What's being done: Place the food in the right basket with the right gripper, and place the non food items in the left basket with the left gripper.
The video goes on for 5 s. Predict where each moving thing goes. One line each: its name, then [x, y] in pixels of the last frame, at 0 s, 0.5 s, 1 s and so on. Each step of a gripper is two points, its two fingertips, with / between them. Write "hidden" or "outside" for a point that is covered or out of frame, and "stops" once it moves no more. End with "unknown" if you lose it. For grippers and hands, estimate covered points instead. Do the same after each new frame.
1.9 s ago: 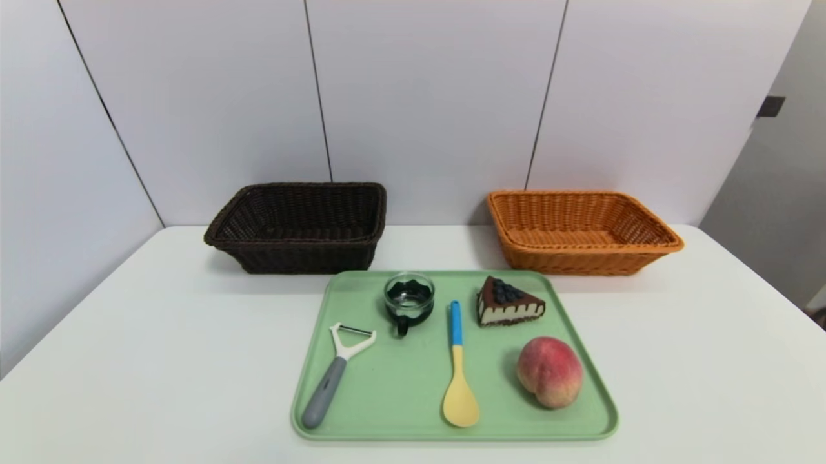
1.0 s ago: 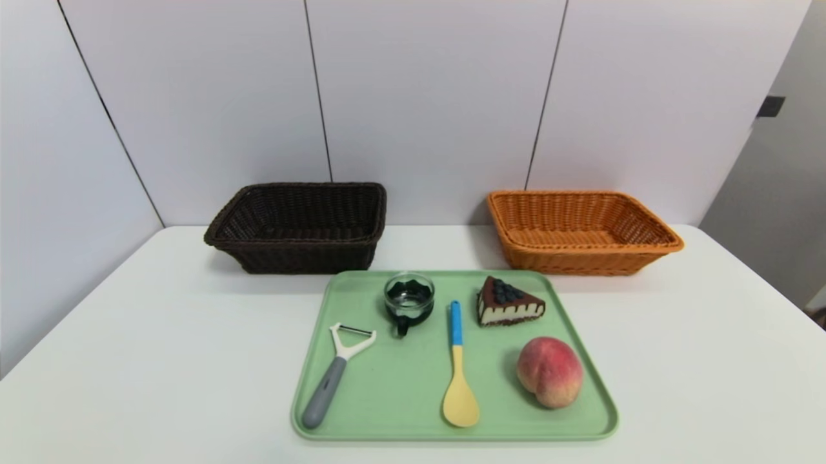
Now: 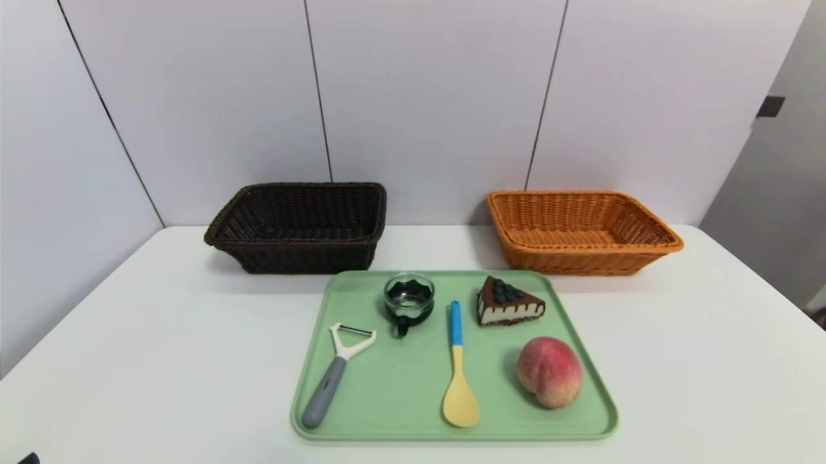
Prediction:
robot's left gripper: outside/[25, 451] [26, 319]/[113, 317] [155, 275]/[221, 279] [234, 274]/[295, 281] [273, 270]/[333, 281] [303, 278]/[365, 286] [296, 340]/[363, 349] [314, 369]/[385, 381] [315, 372]/[384, 386] stops
robot's right gripper: outside outside [721, 299]/[791, 279] [655, 293]/[716, 267] [632, 296]/[689, 269] [625, 291]/[684, 270] [623, 296]/[682, 275] [624, 299]/[682, 278] [627, 306]/[685, 284] stops

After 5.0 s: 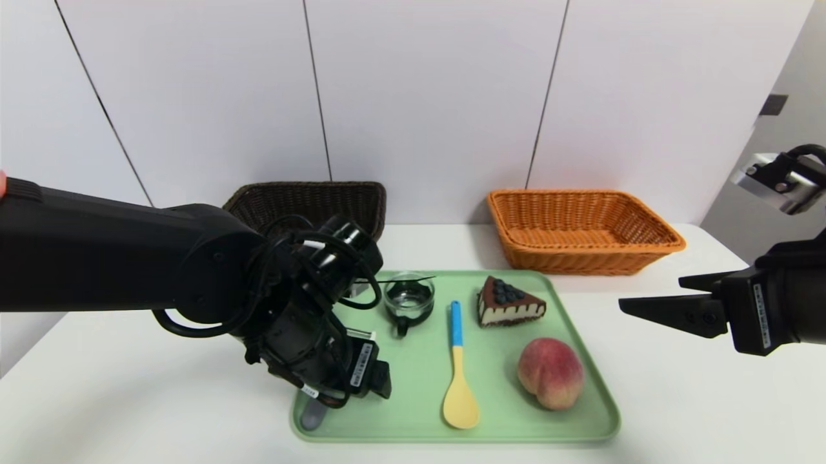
grey-handled white peeler: [333, 374] [333, 374] [333, 374] [333, 374] [339, 378] [346, 369] [319, 309] [292, 248] [277, 175] [287, 177] [287, 189]
robot's left gripper: [317, 374]/[385, 390] [326, 374]/[392, 394] [321, 370]/[387, 394] [323, 370]/[388, 395] [335, 375]/[373, 390] [348, 379]/[357, 383] [333, 348]/[342, 351] [287, 260]/[295, 264] [280, 173]/[287, 177] [291, 177]/[295, 182] [291, 188]/[293, 194]
robot's right gripper: [631, 309]/[689, 286] [633, 311]/[692, 287] [635, 312]/[693, 288] [638, 313]/[696, 289] [640, 314]/[698, 290] [642, 314]/[700, 290] [644, 316]/[702, 291] [647, 315]/[705, 290] [648, 316]/[706, 290] [653, 317]/[711, 291] [654, 331]/[711, 303]

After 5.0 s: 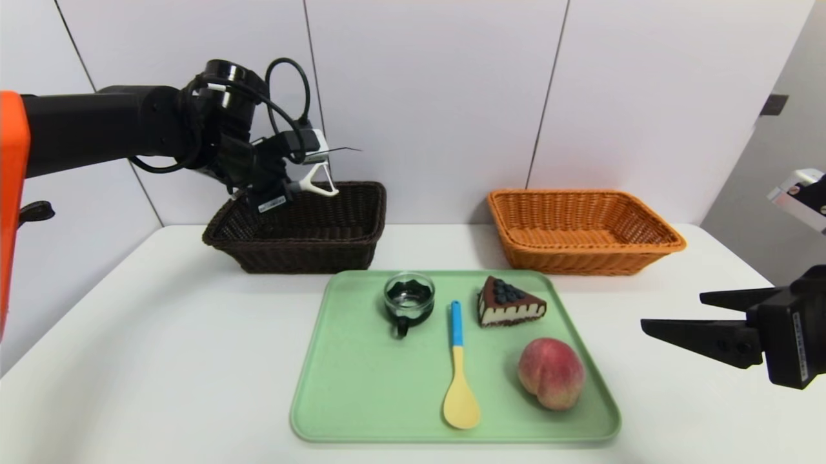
grey-handled white peeler: [287, 189] [291, 198] [294, 209] [298, 222] [301, 235] [302, 238] [302, 238] hidden hidden hidden hidden
robot's left gripper: [291, 188]/[293, 194] [297, 196]/[299, 202] [295, 191]/[303, 215] [280, 168]/[307, 200] [304, 177]/[354, 202] [322, 231]/[392, 245] [344, 276]/[416, 280] [359, 291]/[425, 294] [358, 295]/[421, 294] [353, 301]/[413, 300] [367, 302]/[396, 302]
robot's right gripper: [654, 331]/[711, 303] [654, 337]/[711, 309] [655, 341]/[713, 312] [661, 342]/[718, 313] [666, 348]/[723, 318] [671, 353]/[728, 325] [671, 354]/[728, 326] [673, 362]/[729, 332] [676, 368]/[732, 338] [680, 371]/[735, 340] [682, 371]/[737, 340]

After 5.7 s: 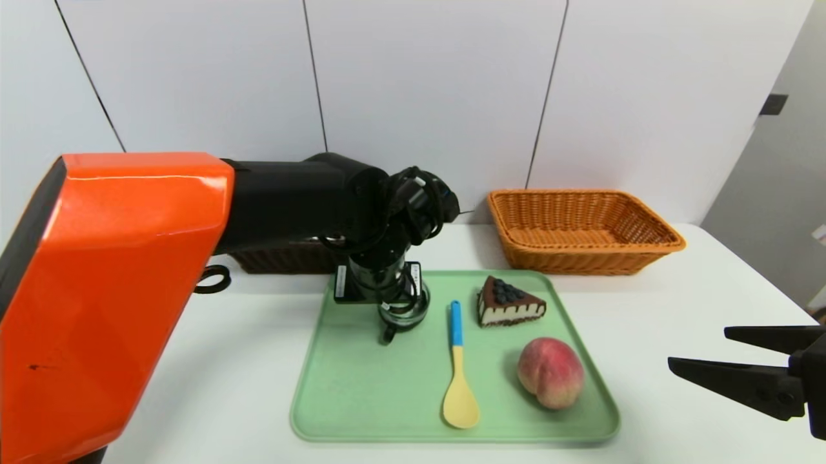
glass cup with black handle: [403, 307] [367, 259] [331, 212] [304, 185] [296, 198] [293, 212] [296, 220] [296, 224] [298, 225] [298, 226] hidden
robot's left gripper: [379, 295]/[382, 295] [377, 267]/[381, 267] [312, 197]/[316, 197] [274, 170]/[276, 171] [268, 192]/[271, 192] [273, 204]/[276, 205] [265, 207]/[288, 210] [241, 177]/[286, 182] [259, 149]/[318, 150] [357, 208]/[431, 201] [411, 281]/[492, 281]
robot's right gripper: [683, 371]/[738, 339] [684, 371]/[739, 339] [689, 372]/[743, 339] [690, 374]/[744, 340] [693, 376]/[747, 343] [695, 381]/[749, 346] stops

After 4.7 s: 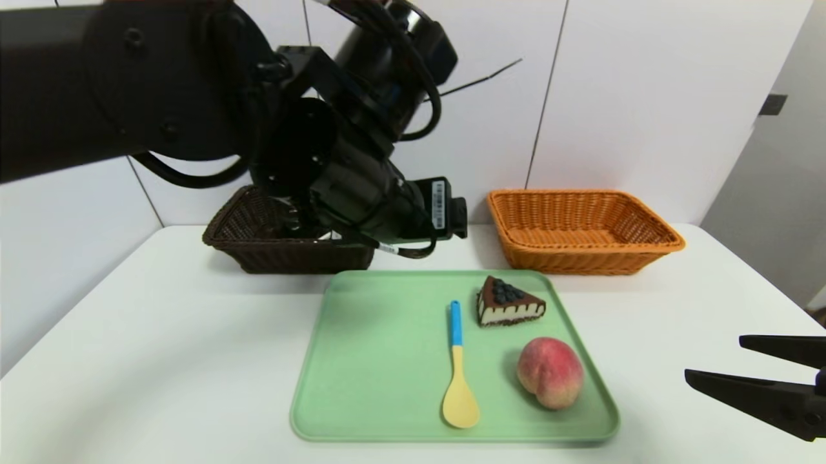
yellow spoon with blue handle: [460, 374] [460, 374] [460, 374] [460, 374] [460, 374] [450, 369] [428, 341] [369, 263] [297, 194] [285, 176] [295, 194]
robot's left gripper: [382, 238]/[461, 231] [414, 293]/[493, 298] [418, 323]/[488, 335] [417, 336]/[484, 348] [422, 342]/[474, 351] [443, 346]/[451, 348] [437, 322]/[443, 323] [367, 220]/[372, 222] [314, 179]/[317, 182] [305, 169]/[307, 174] [320, 181]/[321, 185]

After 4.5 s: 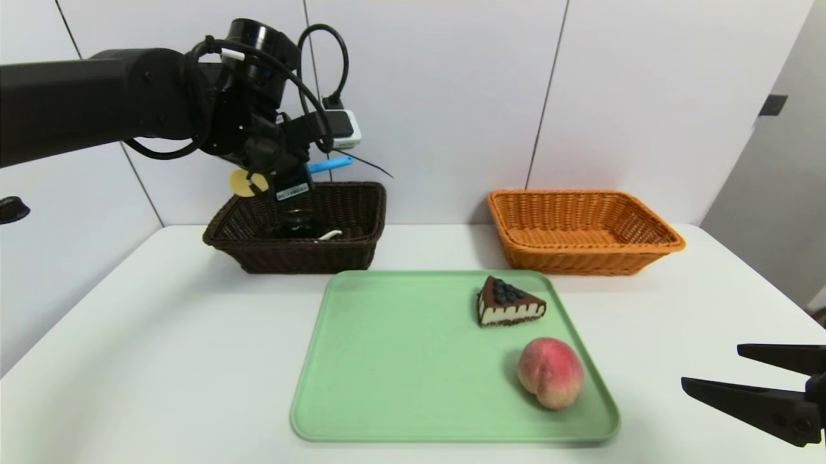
yellow spoon with blue handle: [284, 175] [294, 192] [304, 210] [314, 230] [324, 240] stops
robot's left gripper: [305, 169]/[307, 174] [319, 179]/[320, 183] [324, 196]/[326, 208] [320, 181]/[330, 217] [296, 146]/[333, 183] [268, 191]/[331, 213] [235, 254]/[320, 259] [182, 284]/[271, 301] [184, 280]/[271, 304] [202, 278]/[285, 310] [205, 281]/[288, 313]
robot's right gripper: [697, 392]/[751, 357] [697, 392]/[751, 358] [696, 393]/[751, 359] [696, 392]/[751, 358] [697, 390]/[752, 356] [686, 363]/[744, 334] [654, 325]/[711, 300] [595, 343]/[649, 314] [553, 374]/[606, 339] [540, 382]/[594, 347] [519, 388]/[567, 354]

